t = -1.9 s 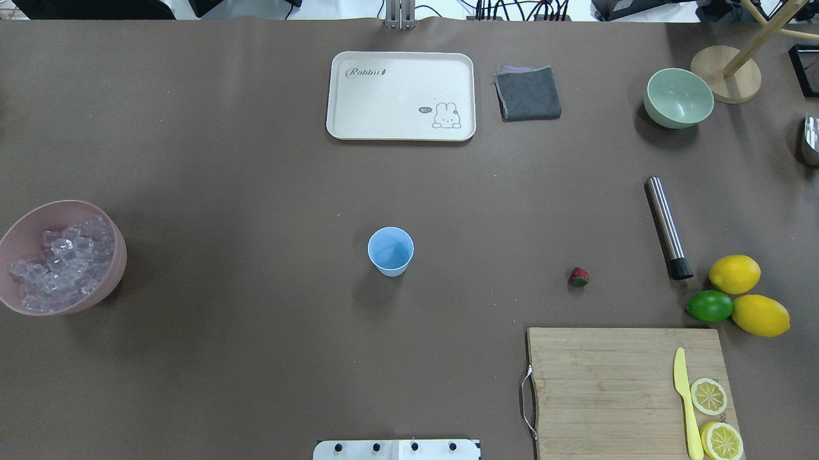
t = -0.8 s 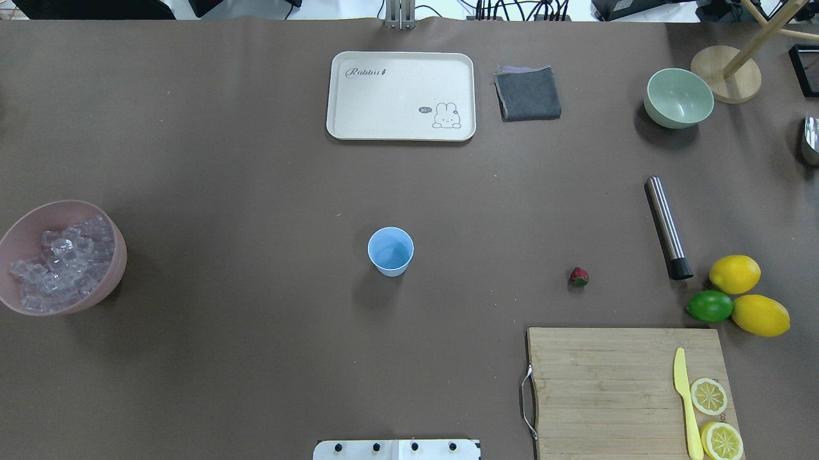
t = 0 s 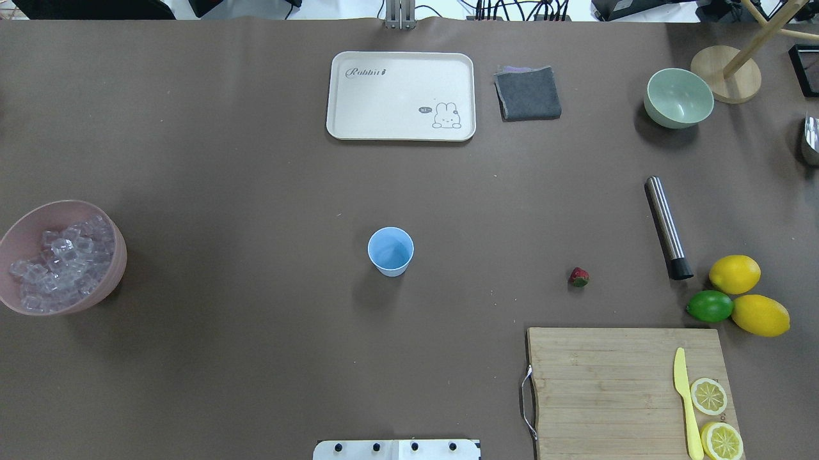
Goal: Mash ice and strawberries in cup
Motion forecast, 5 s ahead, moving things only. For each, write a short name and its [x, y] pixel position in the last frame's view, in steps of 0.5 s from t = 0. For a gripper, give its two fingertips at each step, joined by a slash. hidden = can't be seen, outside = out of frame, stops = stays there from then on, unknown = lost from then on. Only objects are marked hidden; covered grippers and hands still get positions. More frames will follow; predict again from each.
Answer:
robot's left gripper: outside outside outside outside outside/[11, 78] [58, 98]/[96, 125] [65, 144]/[89, 177] [51, 174]/[68, 209] [57, 206]/[69, 242] [57, 226]/[66, 263] [59, 235]/[66, 270]

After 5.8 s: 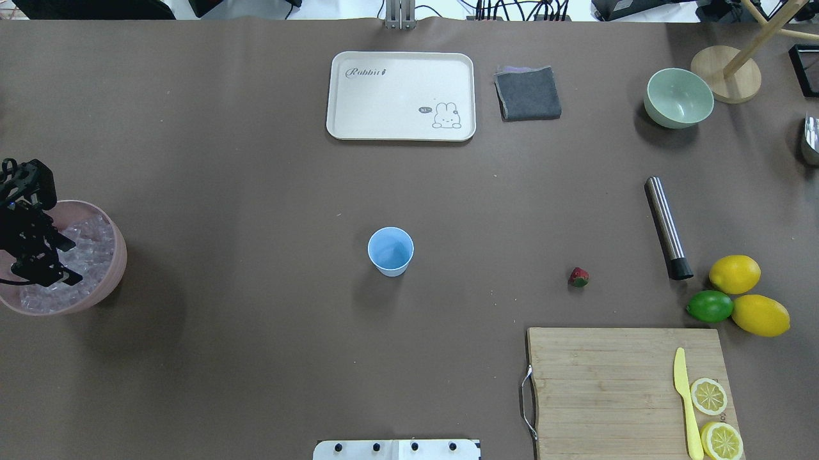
clear ice cube: [70, 261] [80, 255] [88, 247] [90, 215] [117, 192] [179, 178] [250, 181] [324, 209] [369, 236] [387, 245] [391, 245]
robot's left gripper: [72, 249]/[78, 282] [82, 260]/[84, 272] [88, 245]/[91, 256] [85, 216]/[88, 226] [107, 190]/[110, 200] [160, 168]/[165, 177] [243, 180]/[249, 188] [316, 209]/[324, 217] [366, 239]/[375, 247] [379, 247]/[389, 256] [384, 245]/[394, 254]

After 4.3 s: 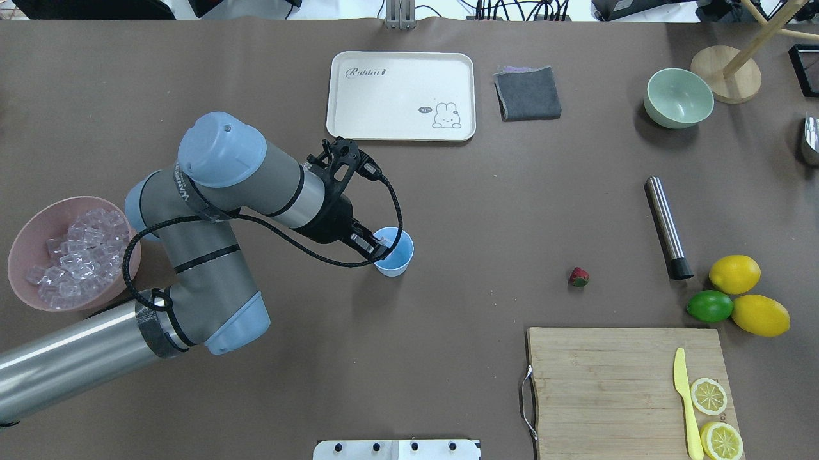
robot's left gripper: [376, 246]/[386, 254] [383, 246]/[393, 255] [382, 241]/[396, 254] [353, 209]/[384, 235] [265, 159]/[288, 185] [165, 125]/[181, 154] [105, 146]/[113, 179] [69, 184]/[71, 220] [56, 214]/[56, 246] [65, 238]/[62, 272] [74, 251]/[70, 285]
robot's right gripper: outside outside outside outside outside outside outside [813, 149]/outside [818, 147]/outside outside outside

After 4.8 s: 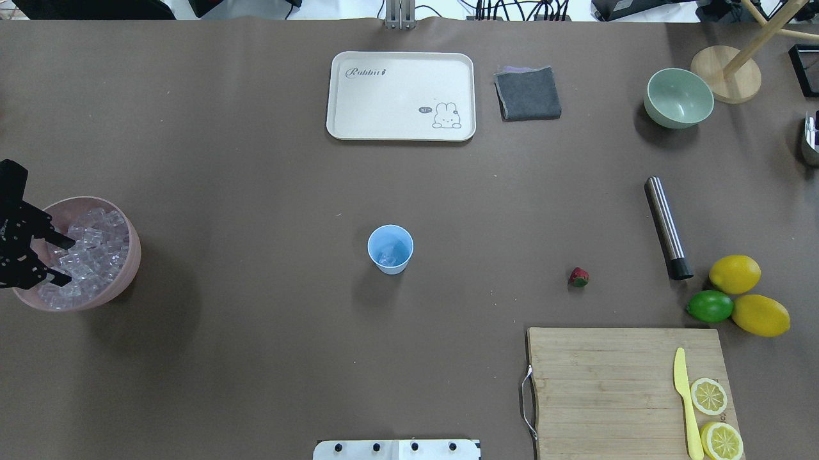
clear ice cube: [79, 268] [79, 268] [80, 268] [96, 247] [123, 215] [163, 185] [207, 166] [271, 186] [335, 205] [385, 229] [395, 241]
robot's left gripper: [73, 247]/[68, 281] [77, 257]/[72, 287] [83, 266]/[80, 281] [97, 258]/[96, 267] [118, 214]/[118, 223] [143, 179]/[143, 187] [204, 171]/[206, 178] [284, 185]/[288, 192] [343, 207]/[349, 214] [378, 236]/[385, 243] [387, 247]/[394, 255]

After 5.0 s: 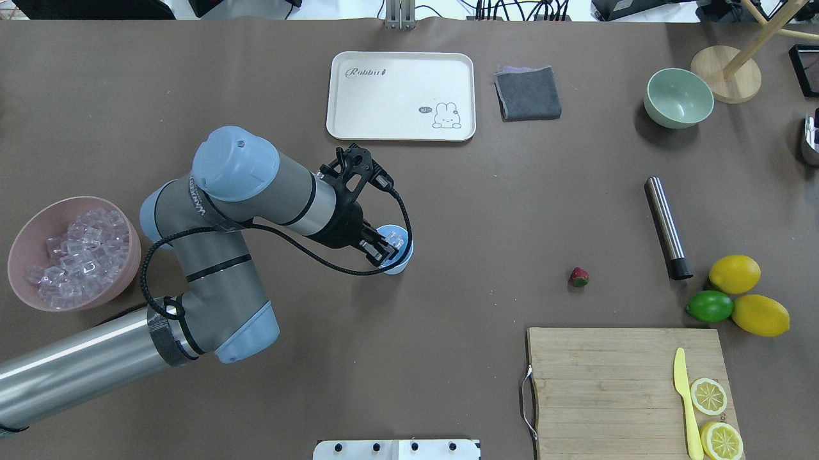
robot's left gripper: [388, 247]/[394, 255] [386, 245]/[394, 253] [370, 219]/[394, 247] [316, 180]/[341, 208] [239, 152]/[255, 183] [161, 145]/[169, 180] [102, 165]/[107, 202] [70, 189]/[75, 226] [55, 205]/[60, 243] [58, 217]/[61, 255] [65, 227]/[69, 264]
robot's right gripper: outside outside outside outside [813, 148]/outside [809, 153]/outside [807, 156]/outside [802, 159]/outside stops

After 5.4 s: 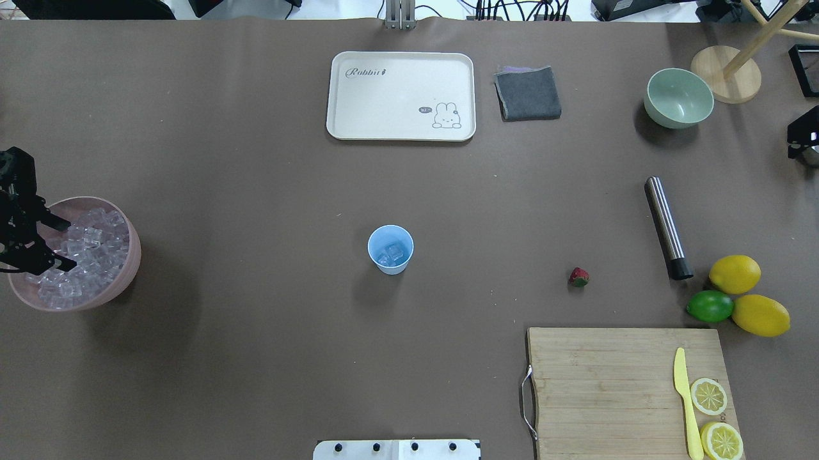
clear ice cube: [76, 248] [76, 248] [80, 243] [85, 237] [100, 219] [129, 184] [182, 173] [253, 197] [330, 235] [367, 253] [384, 259]
robot's left gripper: [69, 229]/[73, 267] [72, 233]/[77, 268] [80, 248]/[81, 257] [81, 244]/[82, 253] [93, 216]/[93, 224] [122, 178]/[124, 186] [180, 162]/[182, 169] [245, 179]/[248, 185] [324, 227]/[329, 233] [369, 258]/[375, 265] [385, 251]/[392, 258]
robot's right gripper: [799, 156]/outside [799, 156]/outside [798, 155]/outside [797, 154]/outside [796, 152]/outside [792, 149]/outside [787, 147]/outside [785, 146]/outside [785, 146]/outside stops

